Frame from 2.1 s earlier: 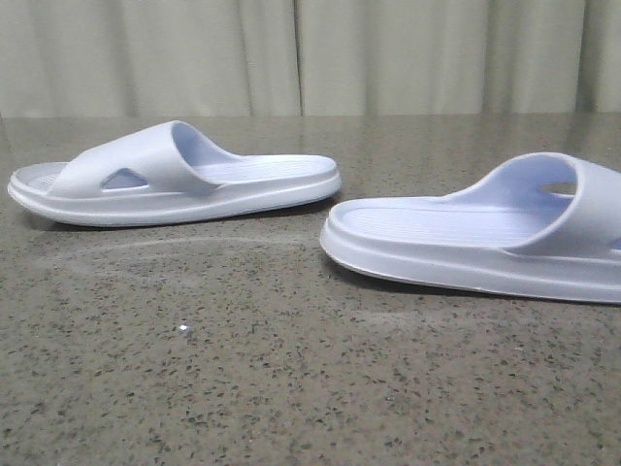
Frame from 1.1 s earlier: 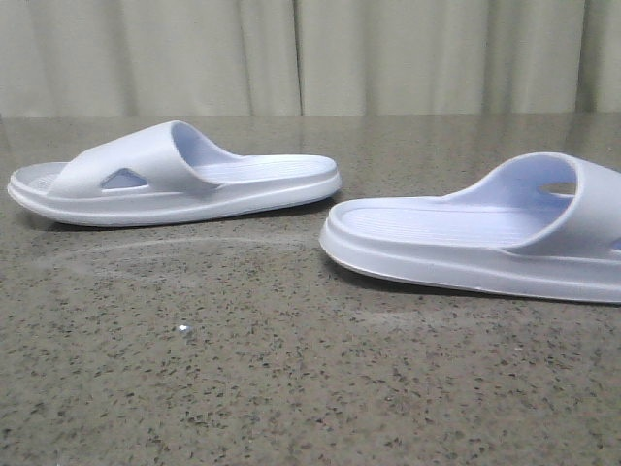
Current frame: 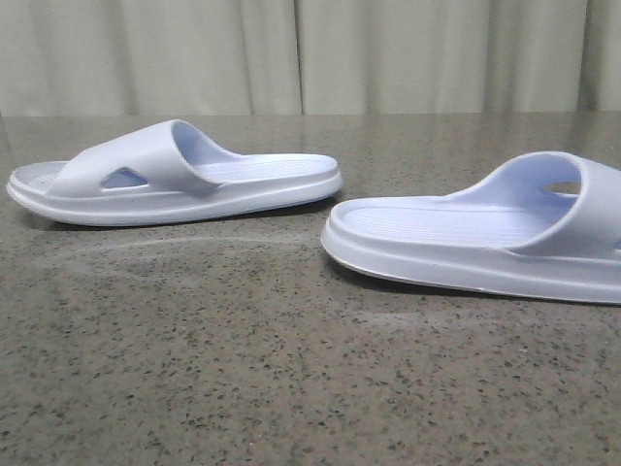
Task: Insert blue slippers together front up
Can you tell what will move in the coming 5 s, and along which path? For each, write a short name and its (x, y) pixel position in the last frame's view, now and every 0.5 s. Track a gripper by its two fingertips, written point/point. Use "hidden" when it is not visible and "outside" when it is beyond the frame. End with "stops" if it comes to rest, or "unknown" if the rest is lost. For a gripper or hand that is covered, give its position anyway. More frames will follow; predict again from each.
pale blue slipper: (176, 182) (176, 182) (176, 182) (176, 182) (176, 181) (179, 180) (144, 161) (110, 123) (141, 100) (190, 104) (206, 112)
pale blue slipper: (524, 237) (524, 237) (516, 234) (508, 232) (508, 232) (505, 231) (498, 215) (474, 80) (438, 27) (392, 73) (332, 103)
left gripper: outside outside outside outside (21, 113)/(5, 156) (55, 146)/(31, 182) outside outside outside (67, 55)/(41, 83) (100, 40)/(71, 66)
right gripper: outside outside outside outside outside outside outside outside outside (521, 48)/(552, 66) (452, 96)/(484, 112)

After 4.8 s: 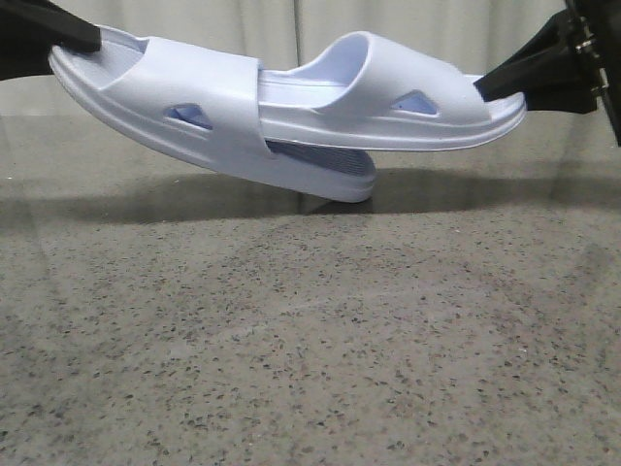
pale blue slipper: (207, 116) (198, 106) (175, 115) (193, 156) (210, 184) stops
pale blue slipper: (356, 101) (309, 96) (289, 116) (303, 123) (317, 127) (318, 131) stops
left gripper: (99, 40)/(70, 67) (90, 41)/(63, 66) (56, 45)/(29, 71) (75, 81)/(45, 107) (95, 107)/(62, 134) outside outside outside outside outside outside
right gripper: (476, 89)/(508, 104) (428, 87)/(460, 104) (489, 41)/(506, 78) (507, 20)/(521, 63) (511, 8)/(524, 40) (514, 0)/(527, 15) (602, 62)/(604, 97) outside outside outside outside

